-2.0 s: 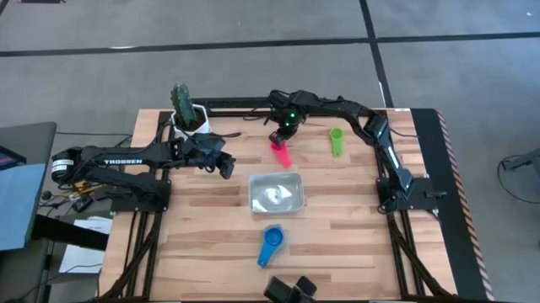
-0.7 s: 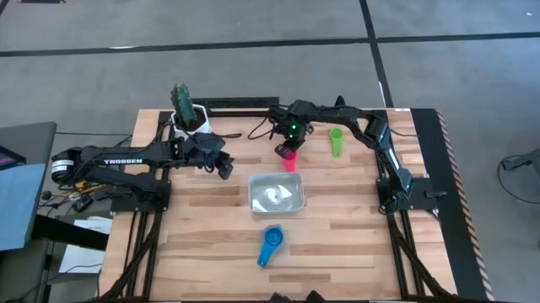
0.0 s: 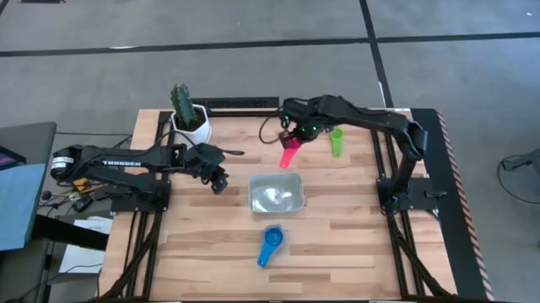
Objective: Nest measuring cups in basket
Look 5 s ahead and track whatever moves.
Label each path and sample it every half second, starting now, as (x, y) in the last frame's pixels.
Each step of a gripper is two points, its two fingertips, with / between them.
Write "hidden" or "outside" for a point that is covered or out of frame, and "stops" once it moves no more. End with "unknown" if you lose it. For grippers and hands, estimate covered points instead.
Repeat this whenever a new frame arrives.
pink measuring cup: (290, 151) (281, 192) (267, 242) (264, 255) (270, 250) (270, 247) stops
robot's left gripper: (226, 171)/(229, 175) (232, 182)/(235, 185) (229, 199)/(231, 204) (223, 201)/(225, 206) (223, 201)/(224, 206) (223, 201)/(224, 206) (223, 200)/(225, 205) (223, 201)/(224, 206) (222, 206)/(222, 211) (217, 203)/(217, 209) (223, 176)/(225, 181)
robot's right gripper: (299, 140)/(299, 140) (294, 178)/(294, 178) (279, 225)/(280, 224) (277, 240)/(278, 240) (281, 239)/(282, 239) (281, 235)/(282, 235) (280, 237)/(284, 236) (278, 238)/(286, 236) (290, 218)/(297, 217) (312, 189)/(318, 188) (337, 150)/(342, 149)

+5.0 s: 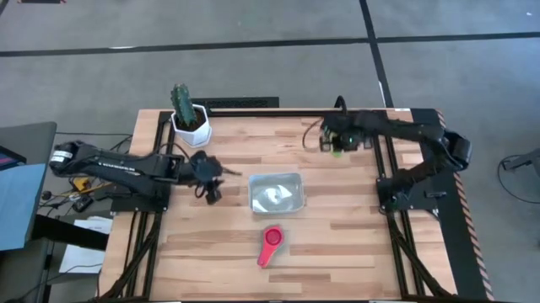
green measuring cup: (337, 141) (337, 141) (335, 141) (334, 141) (326, 148) (308, 179) (290, 219) (276, 236) (270, 248) stops
robot's left gripper: (223, 176)/(225, 181) (221, 156)/(225, 159) (220, 153)/(224, 156) (220, 154)/(224, 157) (220, 155)/(224, 158) (218, 177)/(220, 182) (217, 188)/(219, 193) (220, 185)/(222, 190) stops
robot's right gripper: (337, 150)/(342, 149) (341, 133)/(346, 133) (337, 135)/(341, 134) (338, 134)/(339, 134) (328, 132)/(328, 132) (314, 166)/(314, 166) (302, 212)/(302, 213) (286, 225)/(287, 226) (282, 235)/(283, 235) (278, 239)/(279, 240) (278, 239)/(280, 240)

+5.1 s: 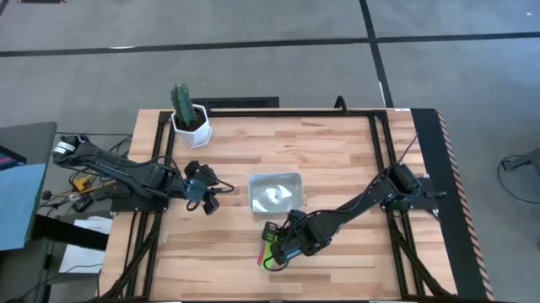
robot's left gripper: (220, 184)/(222, 189) (220, 184)/(223, 189) (220, 186)/(222, 191) (222, 197)/(224, 202) (221, 207)/(222, 213) (220, 202)/(222, 207) (227, 214)/(229, 219) (235, 227)/(237, 232) stops
robot's right gripper: (279, 240)/(281, 241) (277, 241)/(282, 243) (279, 240)/(289, 242) (285, 239)/(299, 232) (289, 232)/(302, 225) (295, 229)/(306, 223) (279, 238)/(294, 233) (274, 234)/(288, 231) (274, 237)/(286, 232) (271, 241)/(282, 236) (272, 241)/(282, 236)

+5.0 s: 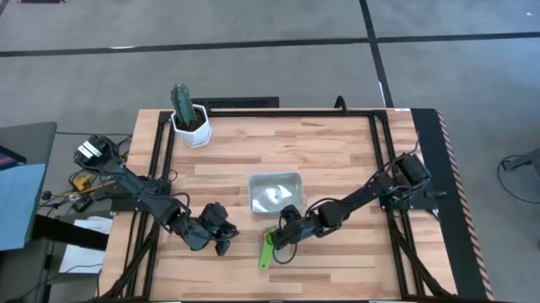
pink measuring cup: (268, 248) (269, 251) (271, 252) (278, 247) (286, 228) (288, 206) (284, 195) (280, 189) (277, 181) (279, 189) (283, 190)
green measuring cup: (268, 249) (271, 252) (274, 253) (280, 248) (288, 229) (291, 207) (288, 195) (285, 189) (283, 180) (283, 187) (287, 189)
blue measuring cup: (268, 247) (268, 251) (270, 252) (277, 247) (285, 228) (286, 207) (282, 196) (278, 189) (274, 183) (278, 189) (281, 191)
robot's left gripper: (237, 228)/(239, 232) (237, 227)/(239, 232) (237, 227)/(239, 232) (237, 225)/(239, 230) (237, 222)/(239, 226) (227, 198)/(229, 203) (220, 184)/(223, 189) (214, 159)/(217, 163) (217, 157)/(221, 159) stops
robot's right gripper: (272, 241)/(282, 236) (274, 241)/(280, 238) (275, 240)/(279, 238) (281, 234)/(285, 230) (282, 214)/(285, 209) (282, 194)/(283, 189) (279, 184)/(278, 178) (272, 182)/(270, 176) (269, 175)/(266, 169) (270, 184)/(267, 179) (273, 187)/(270, 182)

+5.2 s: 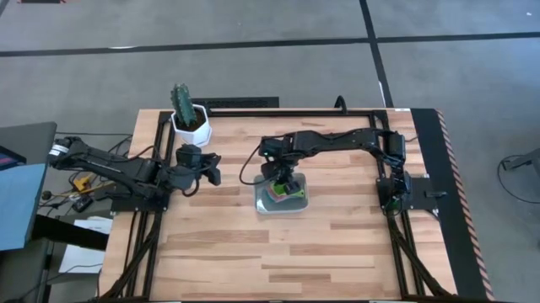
robot's left gripper: (217, 153)/(221, 156) (217, 153)/(221, 156) (212, 146)/(216, 149) (224, 144)/(226, 147) (228, 144)/(228, 144) (214, 149)/(214, 149) (210, 153)/(210, 153) (207, 157)/(207, 157) (210, 160)/(210, 160) (211, 163)/(211, 163) (212, 166)/(212, 166)
robot's right gripper: (275, 186)/(272, 181) (277, 186)/(273, 177) (274, 175)/(273, 162) (274, 154)/(276, 147) (308, 174)/(308, 173) (337, 172)/(337, 172) (353, 167)/(353, 167) (344, 172)/(344, 172) (343, 171)/(343, 170) (338, 180)/(338, 180) (338, 181)/(338, 178)

